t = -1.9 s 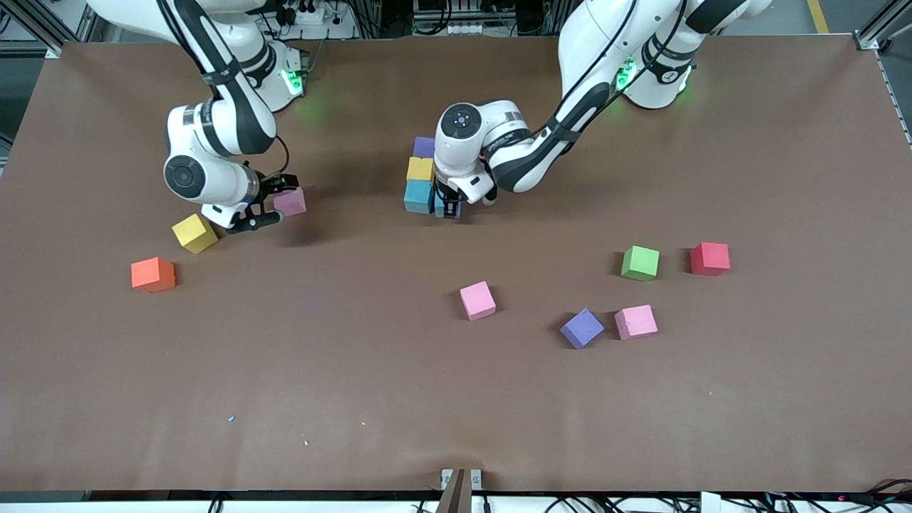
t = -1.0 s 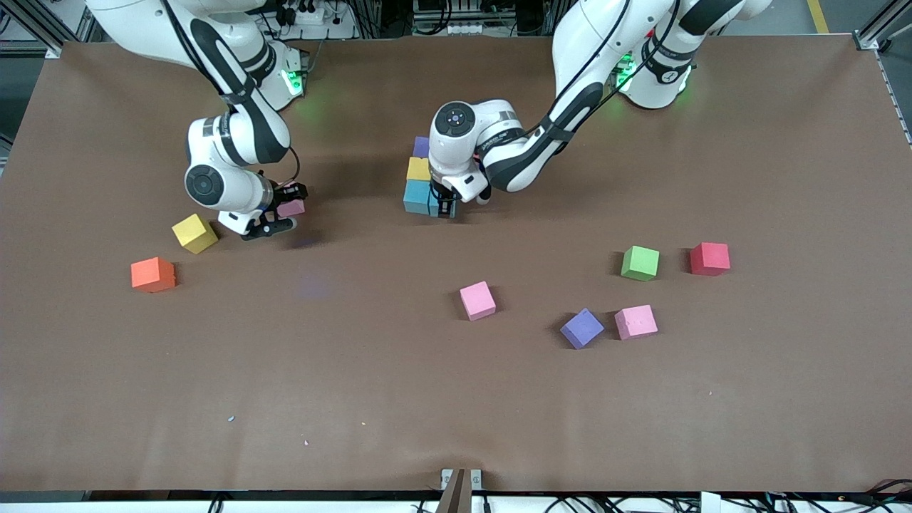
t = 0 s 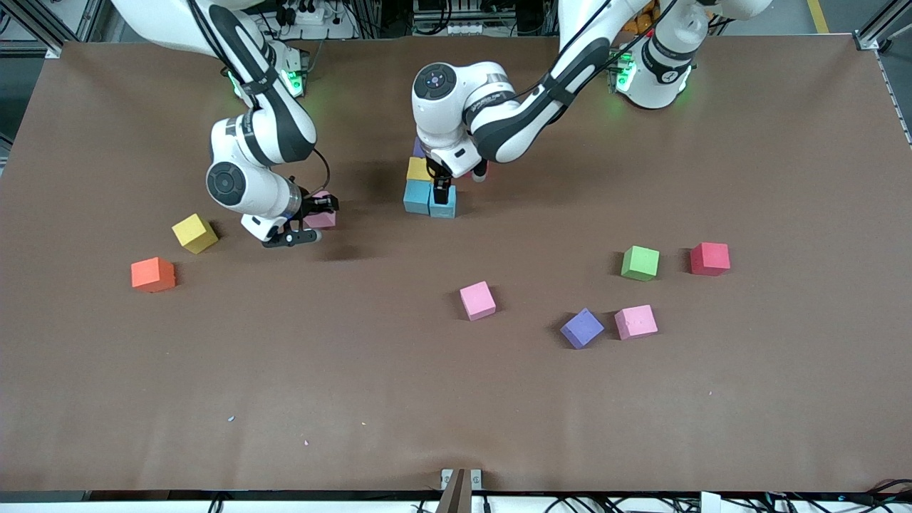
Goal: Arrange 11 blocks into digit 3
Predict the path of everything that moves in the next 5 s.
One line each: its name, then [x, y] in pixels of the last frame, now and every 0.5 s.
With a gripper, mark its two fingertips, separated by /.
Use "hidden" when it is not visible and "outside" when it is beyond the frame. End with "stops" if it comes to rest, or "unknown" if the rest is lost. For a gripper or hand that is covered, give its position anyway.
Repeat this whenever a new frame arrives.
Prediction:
pink block: [319, 211] [348, 221] [377, 230] [406, 240] [410, 238] [412, 234] [412, 230] [413, 227] stops
purple block: [581, 328] [581, 328] [581, 328] [581, 328] [581, 328] [581, 328] [578, 330] [576, 331] [572, 320] [568, 300] [541, 269]
robot's left gripper: [444, 201]/[448, 169] [481, 251]/[493, 216] [511, 298]/[531, 265] [583, 335]/[600, 299] [596, 346]/[612, 311] [593, 355]/[610, 321] [577, 356]/[595, 324] [570, 353]/[589, 322] [579, 345]/[591, 325] [575, 319]/[586, 297] [547, 282]/[551, 259]
robot's right gripper: [312, 213]/[332, 209] [350, 219]/[371, 218] [384, 230]/[405, 229] [398, 240]/[419, 240] [401, 239]/[421, 239] [404, 233]/[425, 233] [405, 226]/[426, 226] [406, 224]/[426, 225] [398, 226]/[431, 227] [383, 235]/[421, 237] [330, 248]/[369, 245]

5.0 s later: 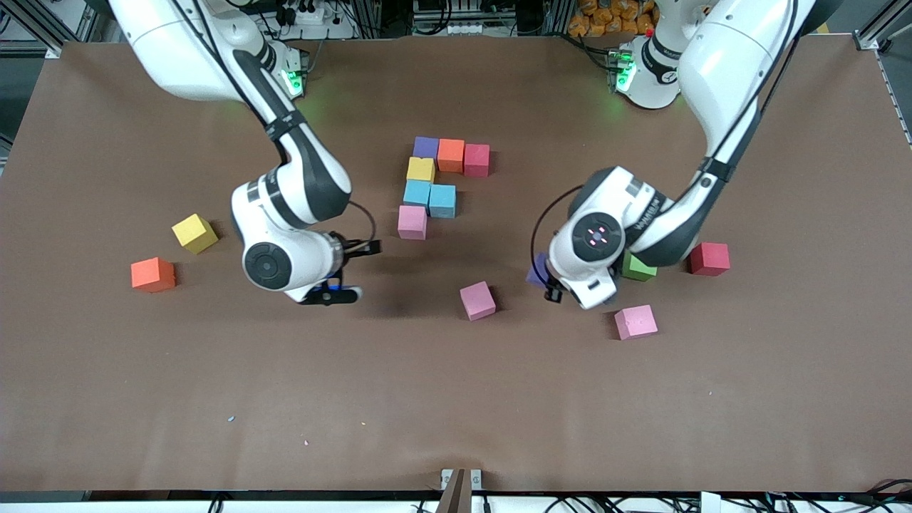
purple block: [543, 271] [516, 246] [489, 220] [473, 205] [469, 202] stops
robot's left gripper: [549, 285]/[554, 263] [507, 240]/[507, 218] [489, 218]/[487, 198] [480, 216]/[479, 197] [477, 213]/[476, 193] stops
robot's right gripper: [336, 247]/[374, 244] [285, 237]/[323, 229] [224, 225]/[260, 210] [176, 224]/[210, 208] [175, 230]/[209, 214] [175, 236]/[209, 218] [177, 240]/[210, 222] [175, 241]/[208, 222] [174, 241]/[207, 223] [184, 240]/[208, 227] [191, 243]/[211, 232]

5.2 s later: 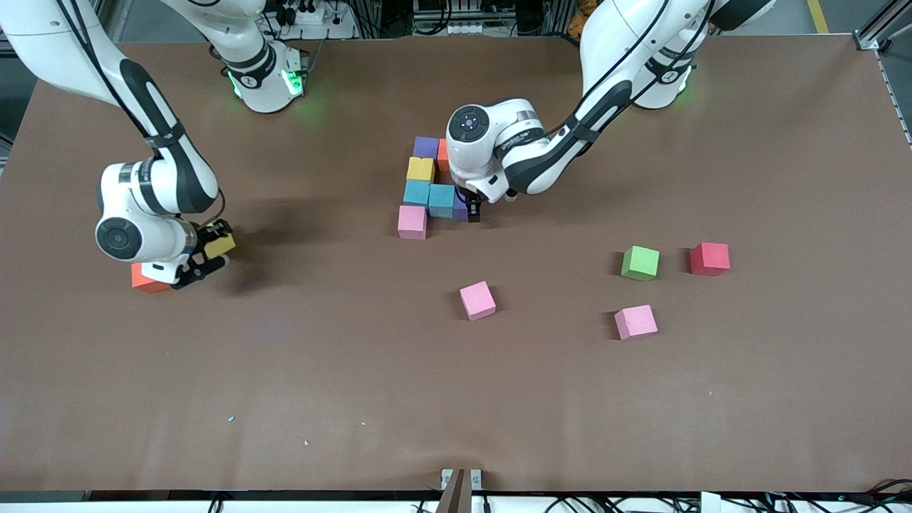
yellow block: [214, 241] [275, 247] [329, 248] [356, 251] [384, 254] [393, 259] [397, 259] [402, 257] [406, 255] [410, 252] [411, 248]
robot's left gripper: [473, 217]/[471, 190] [472, 219]/[470, 186] [483, 223]/[480, 189] [544, 273]/[534, 237] [576, 313]/[573, 274] [596, 333]/[608, 296] [618, 336]/[647, 310] [624, 336]/[660, 321] [624, 338]/[661, 326] [618, 335]/[654, 324] [622, 334]/[646, 327]
robot's right gripper: [202, 245]/[223, 234] [266, 248]/[287, 241] [318, 250]/[340, 246] [357, 250]/[379, 250] [377, 256]/[399, 258] [383, 258]/[406, 261] [386, 259]/[408, 262] [394, 254]/[416, 258] [397, 253]/[419, 256] [400, 251]/[422, 254] [401, 244]/[423, 247]

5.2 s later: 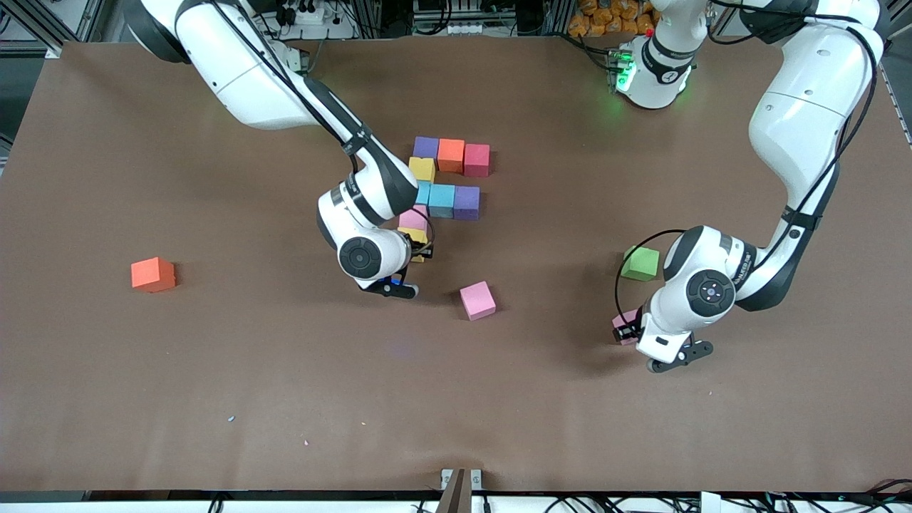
pink block: [633, 326] [614, 326] [583, 316] [554, 303] [527, 289] [501, 279] [476, 269] [458, 260] [448, 254] [442, 248] [441, 247]
robot's left gripper: [624, 337]/[647, 328] [606, 340]/[625, 324] [581, 333]/[591, 309] [560, 322]/[562, 296] [524, 297]/[526, 272] [487, 275]/[488, 250] [474, 277]/[474, 252] [459, 275]/[459, 251] [451, 267]/[451, 244] [445, 259]/[443, 236] [446, 260]/[445, 237]
robot's right gripper: [401, 243]/[424, 246] [403, 241]/[425, 244] [397, 240]/[431, 245] [398, 246]/[434, 250] [364, 256]/[404, 256] [310, 271]/[354, 269] [241, 286]/[289, 286] [167, 282]/[219, 282] [121, 257]/[177, 258] [42, 191]/[101, 191] outside/[68, 138]

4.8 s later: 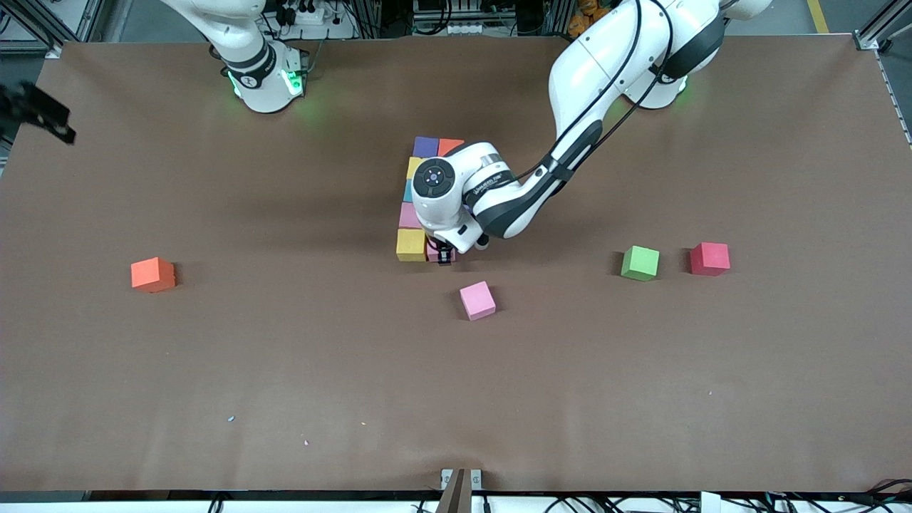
robot's left gripper: [445, 258]/[444, 236] [444, 260]/[444, 238] [443, 261]/[443, 238] [440, 258]/[441, 235] [438, 263]/[439, 230] [438, 263]/[439, 228] [441, 253]/[445, 218] [465, 280]/[483, 247] [474, 311]/[499, 282] [469, 322]/[494, 295] [461, 318]/[486, 293]
robot's right gripper: [5, 137]/[72, 139] [29, 169]/[92, 169] [49, 174]/[109, 175] stops

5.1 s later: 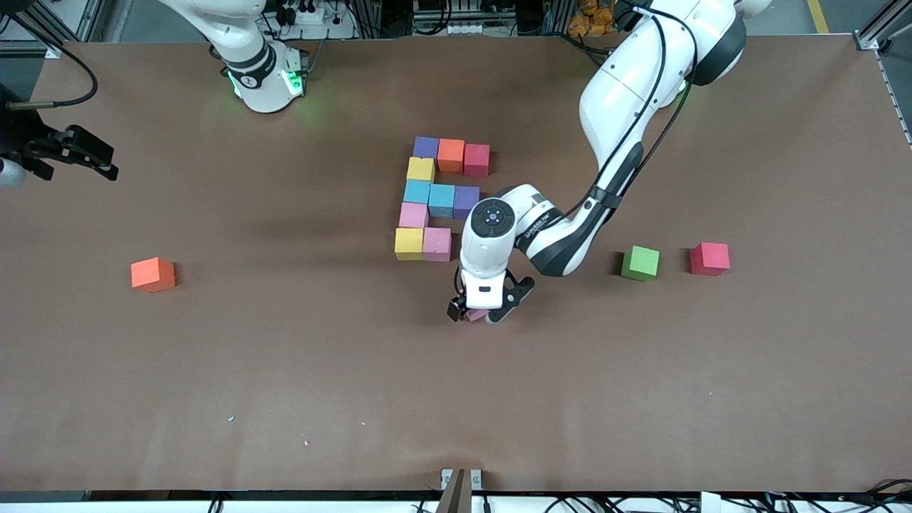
pink block: [477, 301] [479, 301] [482, 292] [482, 282] [472, 265] [466, 255] stops
robot's left gripper: [460, 318]/[486, 293] [462, 317]/[488, 294] [471, 309]/[487, 294] [482, 293]/[490, 272] [471, 277]/[472, 255] [471, 272]/[469, 250] [467, 265]/[466, 244] [466, 265]/[465, 244] [464, 264]/[463, 244] [463, 267]/[462, 234] [463, 262]/[463, 228]
robot's right gripper: [55, 175]/[114, 175] [55, 175]/[115, 175] [55, 175]/[115, 175] [57, 175]/[117, 175] [48, 178]/[111, 174] [35, 176]/[99, 170] [35, 176]/[98, 170] [30, 179]/[91, 173] [32, 189]/[94, 182] [34, 194]/[96, 187] [24, 193]/[88, 186]

